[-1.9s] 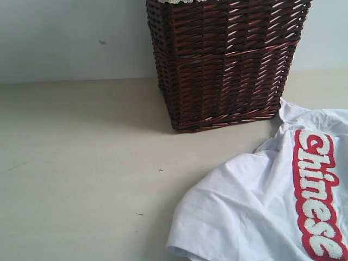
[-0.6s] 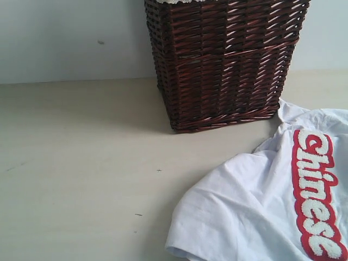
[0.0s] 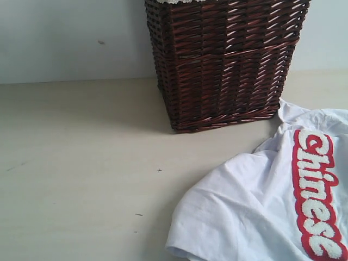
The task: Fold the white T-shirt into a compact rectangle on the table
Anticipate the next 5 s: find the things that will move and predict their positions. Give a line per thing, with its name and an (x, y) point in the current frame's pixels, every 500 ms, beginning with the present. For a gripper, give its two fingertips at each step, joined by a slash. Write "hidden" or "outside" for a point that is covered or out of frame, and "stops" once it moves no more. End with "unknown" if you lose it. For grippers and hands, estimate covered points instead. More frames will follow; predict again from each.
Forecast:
white T-shirt with red lettering: (278, 202) (278, 202) (278, 202) (279, 202) (285, 203) (290, 203) (293, 202) (293, 202) (293, 202) (293, 203) (266, 207)
robot's left gripper: outside (81, 136)/(81, 136) (160, 165)/(176, 185) (195, 207)/(202, 226) (192, 184)/(192, 186) outside (160, 195)/(150, 243) (146, 230)/outside (156, 256)/outside outside (147, 241)/(146, 245)

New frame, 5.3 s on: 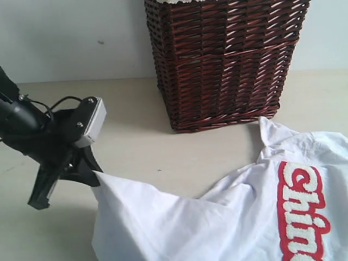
white T-shirt with red lettering: (246, 209) (232, 209) (232, 210) (233, 210) (243, 209) (254, 209) (256, 209) (258, 210) (258, 210) (254, 209) (233, 205)
robot's left gripper: (100, 178)/(99, 182) (88, 136)/(87, 167) (67, 167)/(80, 192) (91, 198)/(92, 199) (138, 149)/(139, 150) (157, 257)/(158, 258) (156, 253)/outside (108, 183)/(110, 203) (114, 205)/(110, 233) (123, 232)/outside (128, 236)/(128, 237)

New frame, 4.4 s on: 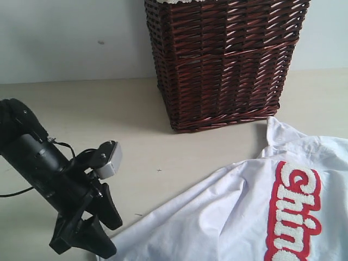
white T-shirt with red lettering: (258, 210) (237, 206) (217, 202) (196, 198) stops
robot's left gripper: (120, 227)/(113, 256) (128, 241)/(128, 243) (103, 142)/(104, 143) (92, 86)/(106, 109) (114, 159)/(114, 159) (115, 156)/(115, 157) (111, 162)/(112, 162) (108, 175)/(108, 176) (109, 177)/(109, 178) (109, 197)/(111, 200) (106, 193)/(108, 197)
robot's right gripper: outside outside outside outside outside outside outside (330, 212)/(330, 212) (333, 170)/(333, 170) (343, 197)/(343, 197) (310, 206)/(310, 206)

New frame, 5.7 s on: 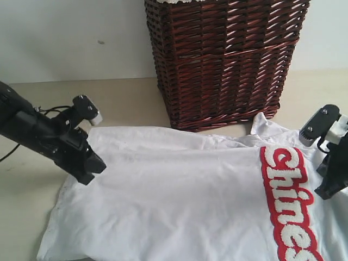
robot's left gripper: (103, 165)/(105, 169) (64, 167)/(64, 167) (54, 188)/(54, 188) (71, 198)/(71, 198) (29, 94)/(29, 94) outside outside (53, 211)/(53, 212) (52, 250)/(51, 257) (58, 246)/outside (53, 256)/(53, 258)
robot's right gripper: (317, 172)/(317, 172) outside (310, 211)/(310, 210) (306, 236)/(306, 236) outside outside outside outside stops

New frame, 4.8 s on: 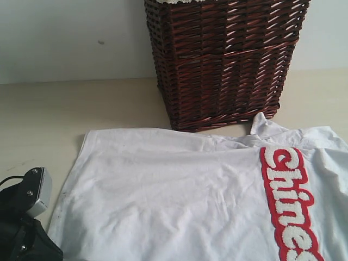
white T-shirt with red lettering: (202, 197) (214, 195) (212, 195) (212, 195) (212, 195) (207, 196) (202, 197) (196, 198) (195, 200) (195, 202) (192, 203)
robot's left gripper: (59, 260)/outside (70, 196)/(70, 198) (109, 170)/(111, 183) (72, 212)/(72, 230) (81, 222)/(82, 224) (25, 213)/(24, 215) outside (5, 251)/outside (68, 202)/(68, 202) (57, 257)/(57, 258) (83, 158)/(83, 158)

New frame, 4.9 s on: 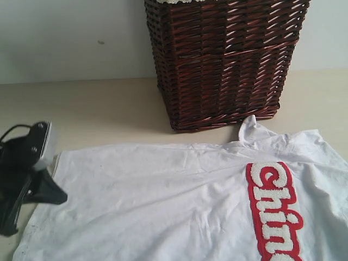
robot's left gripper: (66, 195)/(66, 196) (101, 139)/(104, 148) (96, 135)/(96, 136) (70, 50)/(70, 50) outside outside outside outside outside stops

